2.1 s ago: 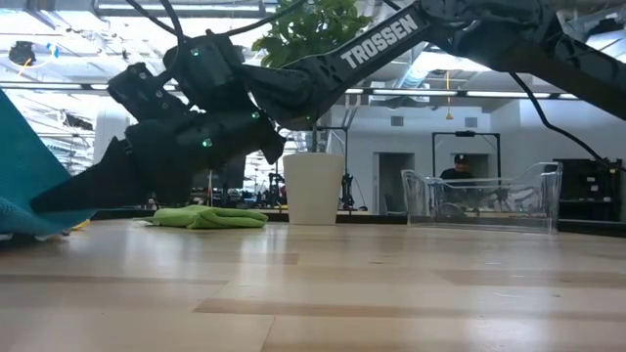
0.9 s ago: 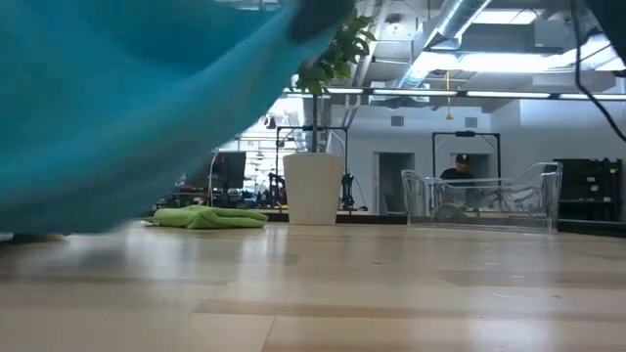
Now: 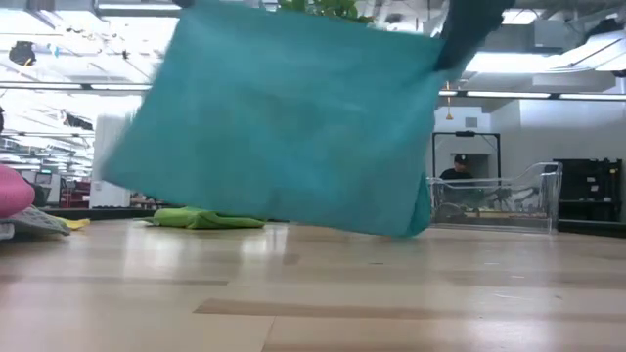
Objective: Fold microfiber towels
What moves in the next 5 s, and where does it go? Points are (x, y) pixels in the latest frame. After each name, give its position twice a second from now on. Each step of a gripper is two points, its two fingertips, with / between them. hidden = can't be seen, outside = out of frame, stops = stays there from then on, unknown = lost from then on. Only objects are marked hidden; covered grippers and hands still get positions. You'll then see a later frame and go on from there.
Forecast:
teal microfiber towel: (289, 119) (326, 132) (341, 147) (333, 179) (326, 203) (323, 213) (325, 217) (325, 223) (325, 229) (325, 234) (323, 234)
robot's left gripper: (190, 8)/(190, 8) (213, 41)/(213, 41) (138, 53)/(138, 53) (100, 115)/(100, 115) (114, 130)/(114, 130) (131, 163)/(131, 163) (144, 163)/(144, 163) (155, 164)/(155, 164) (152, 173)/(151, 169) (240, 185)/(245, 177) (251, 237)/(255, 230)
robot's right gripper: (438, 71)/(438, 72) (455, 77)/(455, 77) (530, 84)/(530, 85) (546, 149)/(546, 149) (504, 193)/(503, 193) (484, 203)/(483, 203) (511, 227)/(508, 227) (487, 219)/(484, 220) (487, 209)/(486, 211) (535, 202)/(534, 210) (535, 236)/(533, 240)

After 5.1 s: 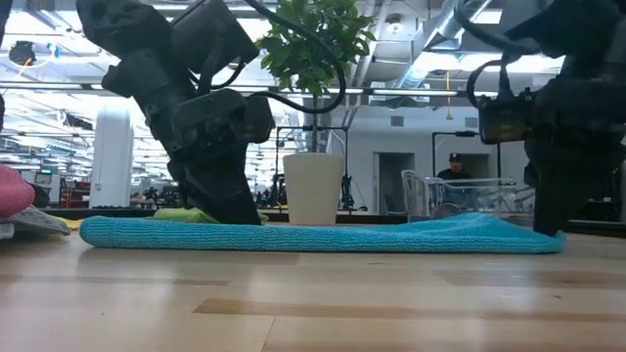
teal microfiber towel: (323, 235) (333, 225) (331, 235) stops
robot's left gripper: (250, 237)/(254, 231) (249, 238)/(253, 232) (248, 238)/(252, 232) (289, 169)/(295, 157) (175, 131)/(179, 123) (150, 178)/(162, 158) (143, 218)/(159, 203) (152, 230)/(165, 218) (156, 224)/(158, 222) stops
robot's right gripper: (541, 238)/(539, 242) (570, 200)/(569, 203) (599, 199)/(594, 212) (569, 198)/(589, 214) (547, 195)/(564, 207) (491, 201)/(507, 206) (480, 200)/(495, 206) (480, 200)/(495, 206) (485, 226)/(498, 227) (494, 230)/(497, 231) (488, 218)/(488, 218)

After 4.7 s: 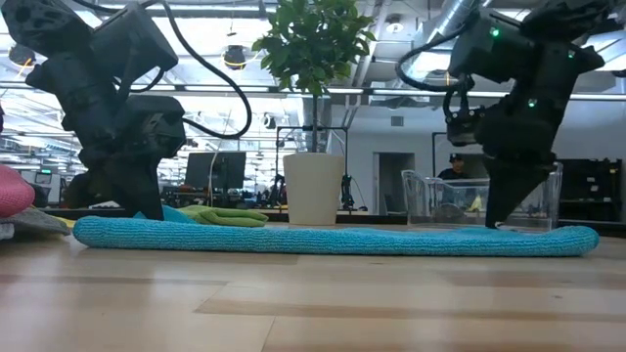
teal microfiber towel: (331, 239) (331, 239) (331, 239) (331, 238) (333, 237) (336, 235) (343, 233) (349, 233) stops
robot's left gripper: (158, 223)/(158, 223) (157, 222)/(157, 222) (157, 221)/(157, 221) (160, 221)/(160, 221) (161, 221)/(161, 221) (163, 216)/(163, 216) (197, 184)/(197, 184) (202, 193)/(202, 193) (188, 232)/(188, 232) stops
robot's right gripper: (492, 226)/(492, 226) (486, 207)/(486, 207) (490, 215)/(484, 215) (487, 225)/(481, 226) (489, 225)/(489, 225) (492, 203)/(492, 203) (494, 204)/(494, 204) (491, 204)/(490, 205) (491, 204)/(491, 205) (491, 201)/(490, 202) (509, 203)/(507, 203)

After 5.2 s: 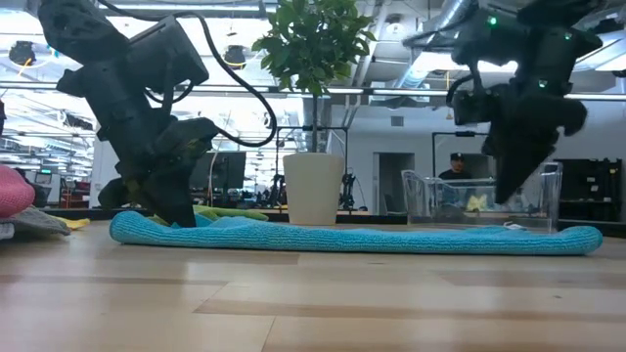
robot's left gripper: (188, 235)/(188, 235) (187, 235)/(187, 235) (181, 237)/(181, 237) (190, 231)/(191, 230) (177, 184)/(189, 173) (184, 171)/(185, 170) (155, 234)/(155, 234) (154, 235)/(154, 235) (154, 235)/(154, 235) (157, 233)/(157, 233) (166, 209)/(173, 199)
robot's right gripper: (501, 201)/(499, 201) (470, 208)/(470, 208) (501, 236)/(500, 236) (498, 235)/(498, 235) (498, 235)/(497, 235) (496, 235)/(496, 235) (496, 233)/(496, 233) (455, 156)/(456, 159) (477, 182)/(478, 183) (530, 250)/(530, 251) (531, 247)/(533, 250)

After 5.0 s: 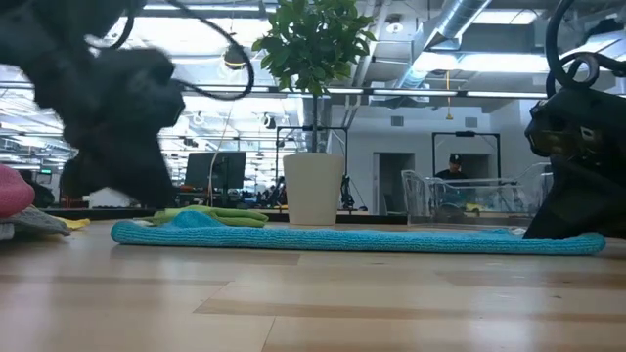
teal microfiber towel: (354, 240) (367, 240) (378, 241) (386, 242) (386, 242) (390, 242) (388, 240) (369, 236) (350, 233) (340, 232) (334, 231)
robot's left gripper: (166, 209)/(173, 199) (206, 161)/(212, 150) (237, 207)/(238, 207) (270, 151)/(271, 151) (274, 145)/(274, 145) (272, 146)/(272, 146) (273, 141)/(273, 141) (273, 118)/(273, 118) (268, 126)/(268, 126) (262, 135)/(262, 135) (261, 135)/(261, 135)
robot's right gripper: (531, 247)/(533, 250) (547, 218)/(547, 219) (624, 255)/(624, 257) outside (623, 235)/outside outside outside (537, 191)/(538, 191) (442, 149)/(443, 150) (416, 188)/(418, 189) (380, 175)/(382, 178)

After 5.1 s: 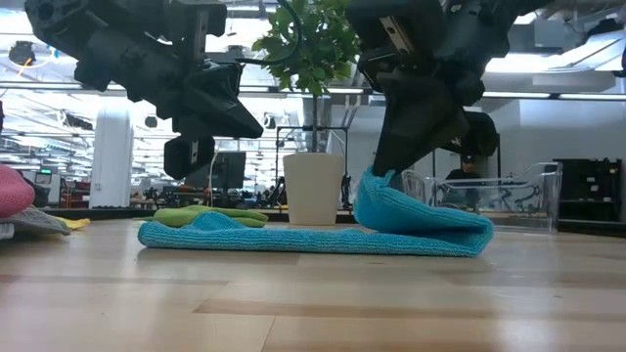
teal microfiber towel: (333, 231) (332, 233) (331, 235) (331, 237) (331, 237) (331, 237) (334, 237) (337, 237) (343, 234) (344, 224) (343, 211)
pink towel: (10, 192) (10, 192) (10, 192) (10, 192) (9, 197) (8, 203) (8, 209) (7, 206) (7, 201) stops
robot's left gripper: (260, 134)/(260, 134) (260, 134)/(260, 134) (223, 143)/(223, 143) (166, 169)/(166, 169) (160, 172)/(162, 169) (144, 201)/(168, 168) (148, 248)/(183, 215) (171, 239)/(190, 223) (196, 207)/(196, 206) (264, 129)/(264, 129) (302, 110)/(302, 110)
robot's right gripper: (379, 175)/(382, 178) (364, 169)/(378, 182) (364, 170)/(380, 183) (366, 211)/(379, 219) (352, 170)/(364, 181) (374, 65)/(382, 79) (386, 56)/(393, 70) (432, 122)/(437, 131) (413, 184)/(419, 189) (394, 177)/(401, 182) (477, 127)/(482, 135)

